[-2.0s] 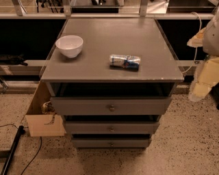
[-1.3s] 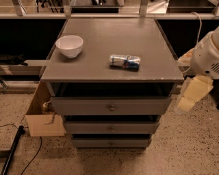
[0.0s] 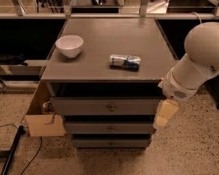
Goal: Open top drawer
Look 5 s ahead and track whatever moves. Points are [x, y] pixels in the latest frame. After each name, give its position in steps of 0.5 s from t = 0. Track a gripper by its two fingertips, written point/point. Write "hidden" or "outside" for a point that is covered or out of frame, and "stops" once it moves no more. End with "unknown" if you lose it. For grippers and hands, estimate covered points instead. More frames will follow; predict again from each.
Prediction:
robot gripper: [157, 126]/[158, 85] [145, 125]/[147, 87] [143, 125]/[145, 88] [143, 125]/[146, 88] [140, 127]/[143, 92] [136, 127]/[139, 92] [133, 124]/[136, 91] [130, 123]/[133, 90] [128, 126]/[131, 94] [128, 120]/[130, 99] [130, 113]/[131, 105]

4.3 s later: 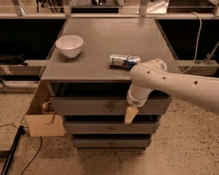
gray top drawer: [112, 99] [112, 100] [112, 101] [112, 102] [112, 103] [112, 104] [112, 104] [112, 106] [112, 109] stops
robot gripper: [127, 123]/[130, 97] [129, 115]/[131, 103] [130, 113]/[131, 106] [131, 113]/[131, 108] [131, 115]/[132, 109] [130, 121]/[132, 105] [129, 127]/[132, 102] [131, 123]/[132, 112] [133, 126]/[134, 118] [134, 129]/[135, 121] [135, 130]/[136, 120]

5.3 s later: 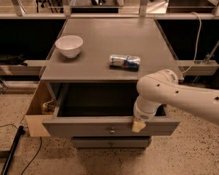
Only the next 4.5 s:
gray top drawer: [112, 110] [112, 111] [112, 114] [112, 114] [112, 114] [112, 114] [112, 114] [112, 115] [112, 117] [112, 119]
robot gripper: [136, 131]/[137, 120] [136, 132]/[137, 124] [137, 138]/[138, 130] [137, 137]/[138, 130] [136, 137]/[137, 130] [137, 142]/[138, 127] [138, 156]/[141, 118] [145, 164]/[147, 125] [147, 160]/[149, 130] [149, 155]/[150, 135]

